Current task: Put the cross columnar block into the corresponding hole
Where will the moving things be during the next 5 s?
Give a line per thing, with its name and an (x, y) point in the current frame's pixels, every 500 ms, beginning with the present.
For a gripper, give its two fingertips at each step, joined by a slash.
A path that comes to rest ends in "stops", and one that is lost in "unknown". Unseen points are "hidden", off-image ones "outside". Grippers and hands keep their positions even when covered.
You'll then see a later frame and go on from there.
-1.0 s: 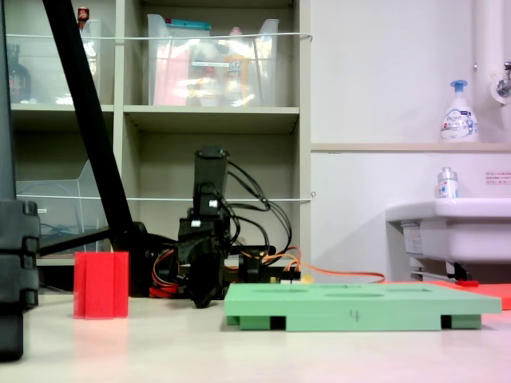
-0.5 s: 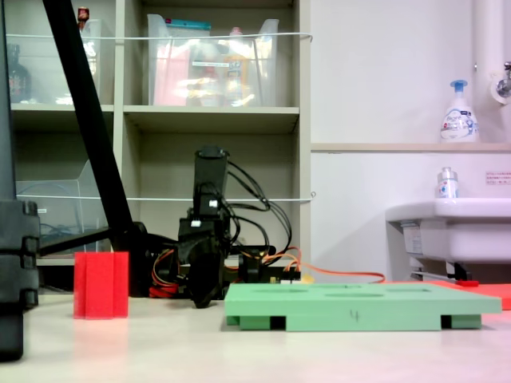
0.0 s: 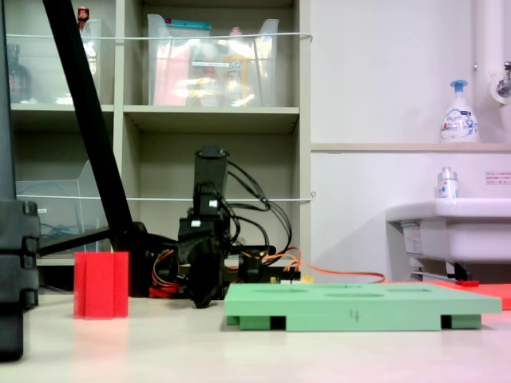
red cross-shaped block: (101, 285) (101, 285) (101, 285) (101, 285) (101, 285) (111, 281) (175, 252) (247, 238) (301, 245) (344, 253) (342, 259)
black robot gripper: (198, 306)/(204, 306) (142, 278)/(194, 299) (113, 273)/(177, 299) (83, 267)/(160, 299) (54, 262)/(144, 298) (76, 261)/(144, 296) (148, 237)/(208, 253) (222, 224)/(282, 228) (275, 231)/(333, 235) (317, 238)/(374, 242) (316, 245)/(373, 250)

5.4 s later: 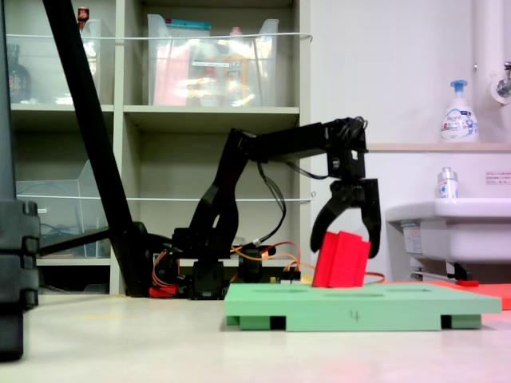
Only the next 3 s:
red cross-shaped block: (341, 263) (337, 274) (333, 282) stops
black robot gripper: (315, 251)/(371, 257) (298, 251)/(366, 272) (274, 230)/(343, 259) (222, 122)/(253, 132) (194, 174)/(202, 174) (202, 298)/(208, 299) (206, 306)/(212, 306)

